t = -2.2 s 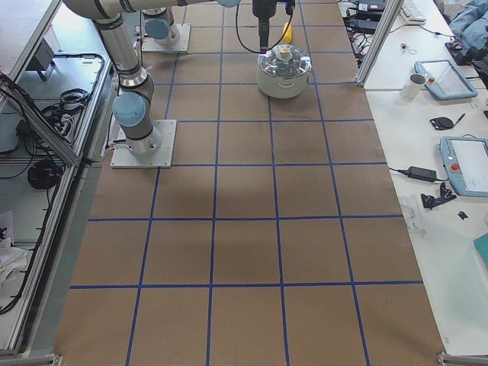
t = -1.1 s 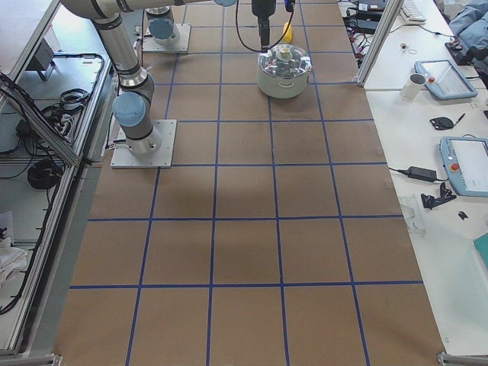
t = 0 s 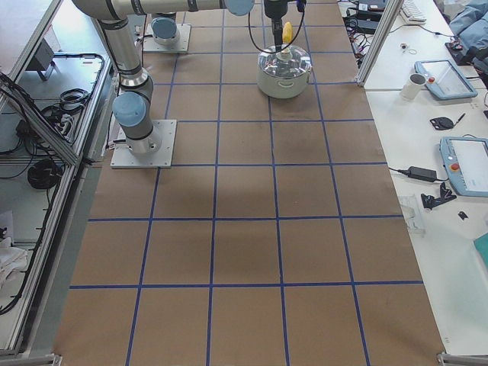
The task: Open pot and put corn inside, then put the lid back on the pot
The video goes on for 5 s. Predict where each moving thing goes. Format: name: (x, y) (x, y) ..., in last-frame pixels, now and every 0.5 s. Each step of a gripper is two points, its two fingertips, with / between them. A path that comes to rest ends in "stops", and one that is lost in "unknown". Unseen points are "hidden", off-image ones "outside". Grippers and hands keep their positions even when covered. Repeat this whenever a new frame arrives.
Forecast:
glass pot lid: (284, 61) (284, 61) (284, 61) (284, 61) (284, 61) (284, 61) (284, 61) (285, 57) (285, 54) (282, 54) (275, 59)
robot's left gripper: outside/(275, 1) (294, 15)/(279, 18) (293, 25)/(278, 26) (292, 30)/(278, 31) (292, 32)/(278, 33) (288, 25)/(281, 26) (286, 12)/(280, 13) (285, 9)/(279, 9) (284, 9)/(278, 9) (284, 9)/(278, 9) (285, 13)/(279, 14)
robot's right gripper: (277, 35)/(279, 51) (288, 34)/(288, 50) (289, 42)/(289, 57) (288, 48)/(288, 62) (288, 49)/(288, 62) (288, 51)/(288, 61) (288, 52)/(288, 60) (289, 49)/(289, 57) (289, 44)/(289, 52) (287, 41)/(287, 49) (280, 44)/(280, 52)

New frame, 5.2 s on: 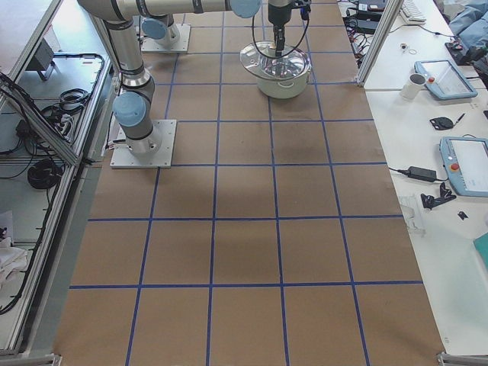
glass pot lid: (272, 61) (271, 66) (271, 70) (271, 70) (271, 70) (271, 70) (271, 70) (272, 68) (278, 55) (282, 48) (282, 52)
robot's left gripper: (285, 16)/(278, 16) (280, 28)/(273, 29) (283, 42)/(275, 43) (291, 52)/(284, 53) (291, 55)/(284, 57) (296, 48)/(279, 52) (294, 33)/(276, 39) (290, 2)/(276, 11) outside outside outside
robot's right gripper: (278, 48)/(279, 56) (276, 57)/(277, 66) (276, 57)/(277, 66) (276, 57)/(277, 66) (276, 57)/(277, 66) (275, 57)/(277, 66) (276, 57)/(277, 66) (276, 55)/(277, 65) (283, 44)/(285, 53) (285, 35)/(285, 43) (283, 43)/(283, 51)

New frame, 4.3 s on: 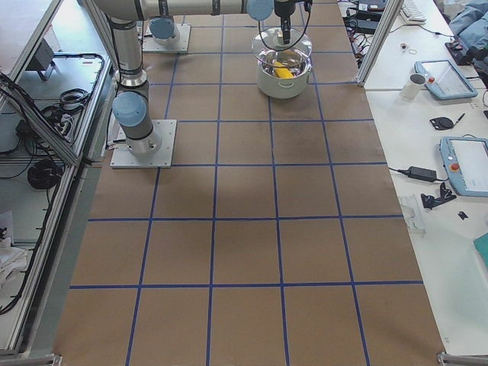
glass pot lid: (282, 47) (282, 50) (282, 54) (282, 58) stops
robot's right gripper: (286, 36)/(287, 45) (284, 38)/(284, 46) (285, 49)/(285, 57) (286, 50)/(286, 57) (287, 48)/(287, 56) (287, 49)/(287, 57) (288, 50)/(288, 58) (288, 51)/(288, 59) (288, 53)/(288, 60) (288, 54)/(288, 61) (288, 49)/(288, 62)

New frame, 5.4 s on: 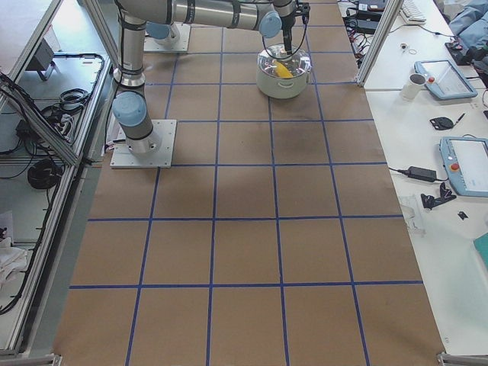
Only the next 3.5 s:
robot's right gripper: (289, 40)/(289, 54) (276, 32)/(275, 47) (263, 41)/(263, 57) (264, 47)/(263, 63) stops

